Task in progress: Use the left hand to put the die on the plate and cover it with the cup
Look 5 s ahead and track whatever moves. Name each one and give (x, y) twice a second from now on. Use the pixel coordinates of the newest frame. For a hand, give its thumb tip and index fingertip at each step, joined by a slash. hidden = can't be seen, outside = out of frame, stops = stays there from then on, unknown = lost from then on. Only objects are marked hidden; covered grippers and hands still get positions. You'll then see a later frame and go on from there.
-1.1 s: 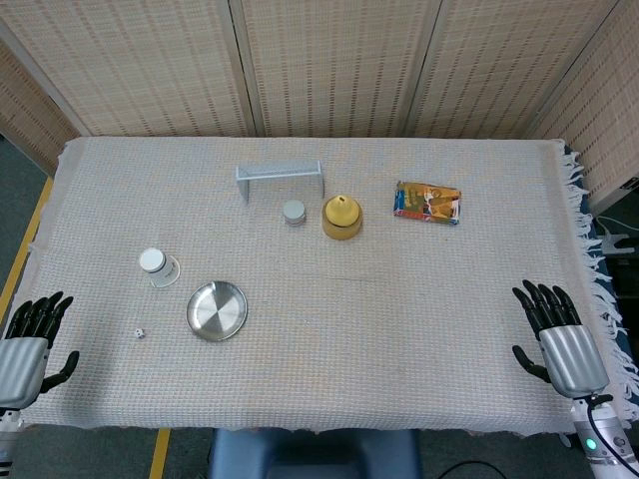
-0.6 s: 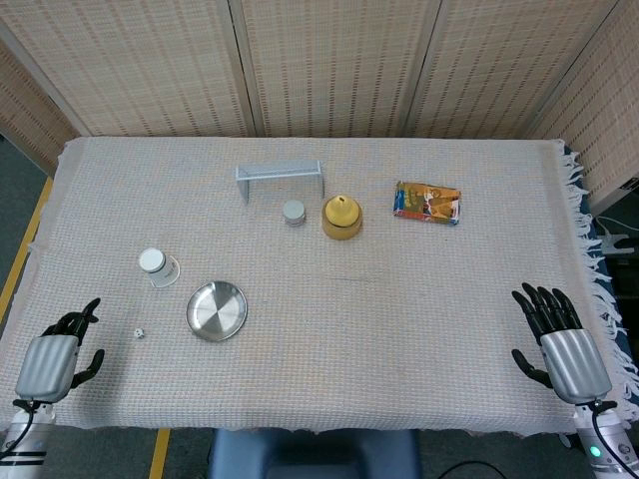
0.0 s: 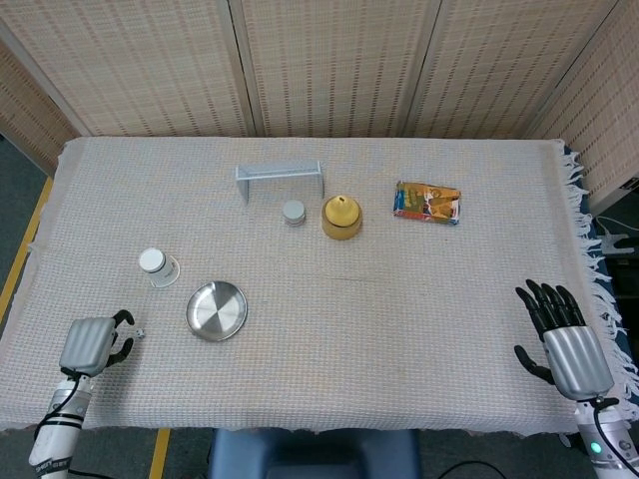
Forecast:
small white die: (140, 333) (140, 333) (140, 333) (140, 333) (152, 322) (208, 303) (215, 304) stops
left robot hand: (131, 339)/(132, 322) (144, 342)/(147, 322) (141, 339)/(141, 324) (141, 339)/(142, 327) (155, 328)/(157, 316) (209, 310)/(213, 297) (213, 313)/(218, 297) (189, 295)/(195, 262) (164, 280)/(169, 238) (155, 279)/(161, 239) (159, 278)/(164, 247)

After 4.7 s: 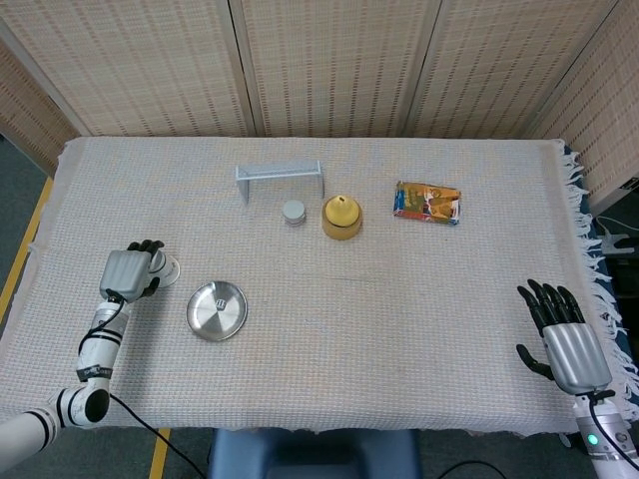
white paper cup: (160, 267) (163, 269) (199, 288) (217, 302) (203, 300) (206, 301) (211, 302) (201, 296) (200, 298) stops
round steel plate: (217, 310) (217, 310) (217, 310) (217, 310) (212, 307) (210, 307) (209, 307) (208, 305) (206, 304) (204, 304) (200, 302)
left robot hand: (157, 279)/(163, 244) (160, 278)/(164, 249) (191, 297)/(198, 270) (210, 311)/(219, 284) (197, 310)/(206, 280) (200, 311)/(209, 282) (204, 312)/(213, 283) (194, 306)/(204, 277) (193, 308)/(203, 279) (196, 314)/(206, 286) (195, 312)/(204, 285)

